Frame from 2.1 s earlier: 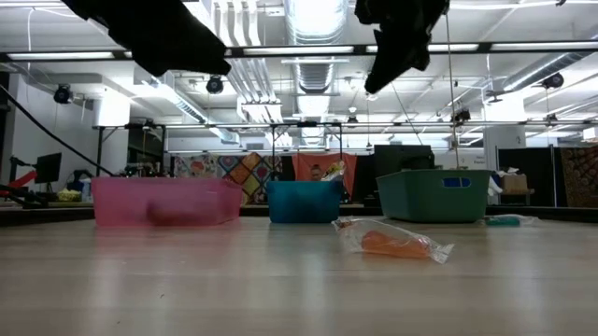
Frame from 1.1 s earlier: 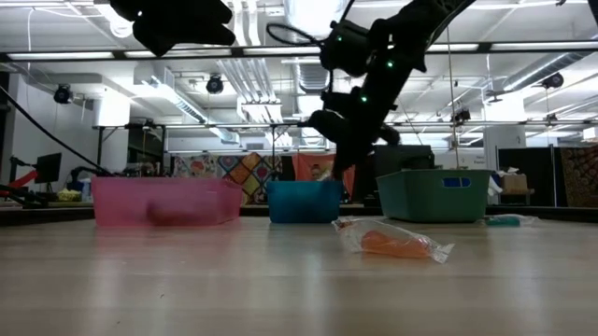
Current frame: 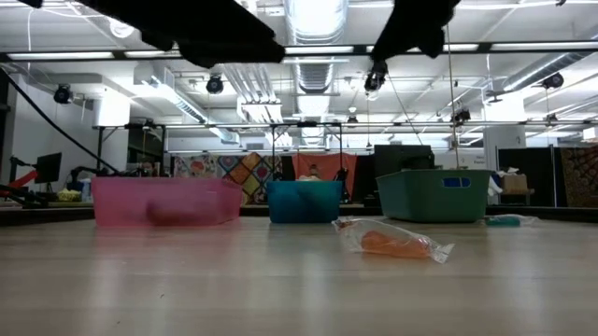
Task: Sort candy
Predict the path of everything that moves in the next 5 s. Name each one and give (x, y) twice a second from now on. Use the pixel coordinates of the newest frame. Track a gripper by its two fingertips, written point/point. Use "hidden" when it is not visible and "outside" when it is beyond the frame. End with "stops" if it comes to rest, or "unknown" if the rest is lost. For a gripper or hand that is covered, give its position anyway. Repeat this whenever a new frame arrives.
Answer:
orange candy in clear wrapper: (392, 242) (393, 239) (395, 234) (411, 238) (425, 236) (431, 230) (436, 224) (429, 155) (423, 136) (422, 136) (417, 135)
robot's left gripper: (277, 54)/(268, 41) (341, 117)/(337, 117) (372, 225)/(369, 241) (372, 239)/(370, 248) (384, 217)/(385, 222) (406, 220)/(410, 224) (416, 239)/(416, 239) (405, 130)/(405, 130) (404, 121)/(404, 121) (404, 121)/(404, 121) (401, 117)/(403, 115)
robot's right gripper: (372, 63)/(373, 63) (426, 65)/(426, 65) (435, 65)/(435, 65) (438, 69)/(438, 69) (452, 94)/(452, 95) (452, 98)/(452, 98) (453, 98)/(453, 98) (467, 94)/(467, 94) (453, 133)/(440, 131) (423, 148)/(406, 136) (418, 132)/(417, 132)

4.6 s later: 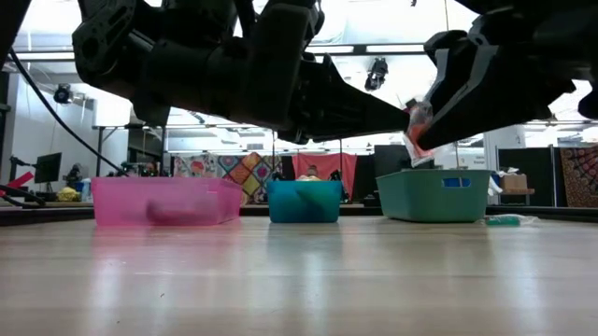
orange candy in clear wrapper: (422, 136) (415, 134) (408, 132) (404, 131) hidden hidden hidden hidden hidden hidden hidden
robot's left gripper: (403, 121)/(403, 121) (396, 116)/(399, 112) (331, 100)/(334, 92) (288, 112)/(290, 105) (285, 118)/(288, 113) stops
robot's right gripper: (420, 143)/(409, 135) (417, 130)/(417, 130) (397, 121)/(398, 121) (409, 149)/(409, 148) (415, 154)/(420, 152) (433, 117)/(438, 122) (523, 135)/(526, 139) (539, 192)/(541, 192) (515, 203)/(515, 203) (519, 223)/(519, 223) (504, 196)/(504, 196)

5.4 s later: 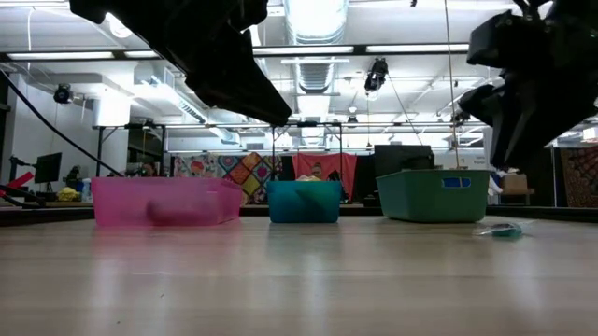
teal candy in clear wrapper: (503, 231) (503, 231) (502, 230) (490, 218) (423, 145) (406, 121) hidden hidden hidden hidden hidden
robot's left gripper: (284, 121)/(286, 116) (286, 118)/(289, 112) (287, 132)/(290, 128) (293, 135)/(297, 131) (285, 68)/(283, 58) (246, 43)/(240, 33) (228, 65)/(219, 60) (172, 66)/(160, 57) (150, 64)/(139, 55) (141, 77)/(132, 68) (144, 84)/(135, 77)
robot's right gripper: (508, 163)/(499, 164) (530, 217)/(494, 207) (518, 239)/(499, 232) (497, 220)/(496, 220) (409, 126)/(409, 126) (426, 141)/(426, 141) (435, 172)/(438, 171) (402, 125)/(401, 130) (431, 88)/(426, 91) (451, 71)/(446, 75) (471, 79)/(467, 81)

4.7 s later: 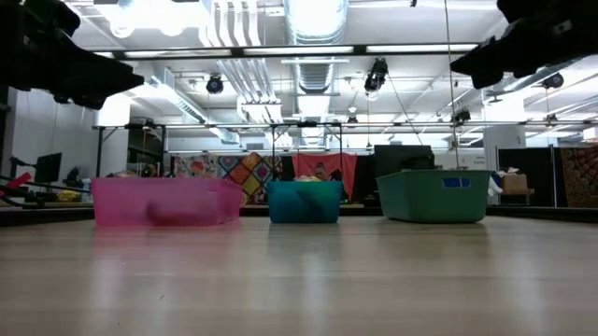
robot's left gripper: (141, 80)/(132, 72) (148, 88)/(144, 81) (147, 104)/(150, 100) stops
robot's right gripper: (457, 64)/(452, 67) (477, 86)/(475, 86) (473, 106)/(471, 107) (473, 107)/(471, 108) (475, 91)/(473, 92) stops

